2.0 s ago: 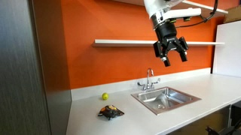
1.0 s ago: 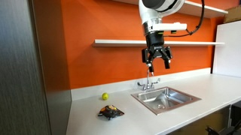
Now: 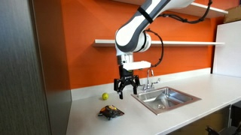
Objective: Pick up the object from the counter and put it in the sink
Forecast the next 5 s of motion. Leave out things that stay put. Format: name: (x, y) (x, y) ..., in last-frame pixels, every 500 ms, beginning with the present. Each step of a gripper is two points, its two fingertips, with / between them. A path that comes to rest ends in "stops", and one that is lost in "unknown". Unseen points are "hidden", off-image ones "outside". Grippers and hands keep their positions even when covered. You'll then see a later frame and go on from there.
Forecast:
black snack bag: (111, 112) (111, 112) (111, 112) (111, 112) (111, 112) (111, 112) (110, 113) (110, 111) (109, 109) (107, 101) (110, 94)
gripper: (135, 93)/(123, 98) (124, 105)/(113, 111) (118, 107)/(107, 112) (115, 107)/(104, 113) (115, 107)/(104, 112) (115, 107)/(104, 112) (113, 109)/(107, 112) (110, 109)/(110, 109) (110, 108)/(109, 108) (106, 99)/(106, 99) (109, 92)/(109, 92)

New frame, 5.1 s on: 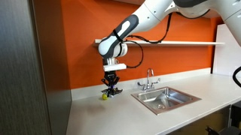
black snack bag: (112, 92) (126, 87) (140, 85) (152, 86) (154, 86) (155, 87) (157, 89) (160, 92) (161, 97) (161, 101) (161, 105)
gripper: (112, 91)/(112, 91) (126, 85)/(126, 85) (141, 84)/(140, 84) (153, 84)/(153, 85) (155, 84)/(154, 84) (155, 85)/(154, 85) (157, 88)/(156, 88) (160, 92)/(160, 92) (160, 96)/(160, 96) (160, 100)/(160, 100) (161, 105)/(161, 105)

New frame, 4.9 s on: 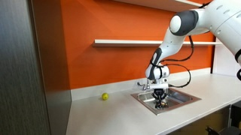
gripper: (161, 104)/(160, 104) (161, 107)/(161, 107) (163, 106)/(158, 106) (163, 101)/(153, 101) (163, 96)/(153, 97) (166, 95)/(156, 98) (176, 97)/(164, 100) (181, 96)/(169, 99) stops

